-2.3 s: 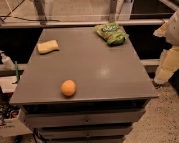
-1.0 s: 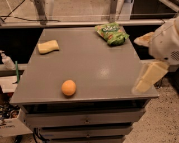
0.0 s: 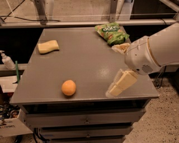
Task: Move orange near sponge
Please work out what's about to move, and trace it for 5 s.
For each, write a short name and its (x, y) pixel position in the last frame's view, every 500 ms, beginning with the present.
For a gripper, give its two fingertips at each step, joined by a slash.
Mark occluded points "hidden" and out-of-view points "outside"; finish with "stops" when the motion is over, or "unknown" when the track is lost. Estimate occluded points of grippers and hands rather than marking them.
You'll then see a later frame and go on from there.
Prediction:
orange: (69, 88) (69, 88) (69, 88) (69, 88) (69, 88) (69, 88) (69, 87) (75, 80) (84, 69) (89, 60) (88, 59)
robot gripper: (108, 96)/(112, 48) (96, 91)/(102, 46) (83, 92)/(91, 49) (72, 98)/(80, 57) (66, 102)/(75, 63) (62, 103)/(71, 68) (62, 96)/(67, 77) (69, 87)/(73, 72) (77, 75)/(81, 62) (82, 66)/(87, 53) (81, 65)/(85, 52)

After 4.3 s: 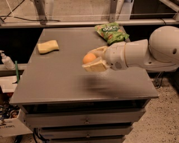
orange: (90, 60) (88, 59) (79, 52) (65, 44) (56, 44) (56, 44) (58, 44) (60, 45) (61, 47) (61, 48) (61, 48)
robot gripper: (83, 66)/(87, 53) (81, 65)/(86, 53) (72, 58)/(77, 46) (59, 50)/(63, 38) (51, 50)/(55, 39) (50, 49)/(55, 38) (52, 49)/(57, 39) (54, 50)/(60, 40) (54, 51)/(60, 41) (54, 54)/(63, 40) (53, 61)/(69, 36)

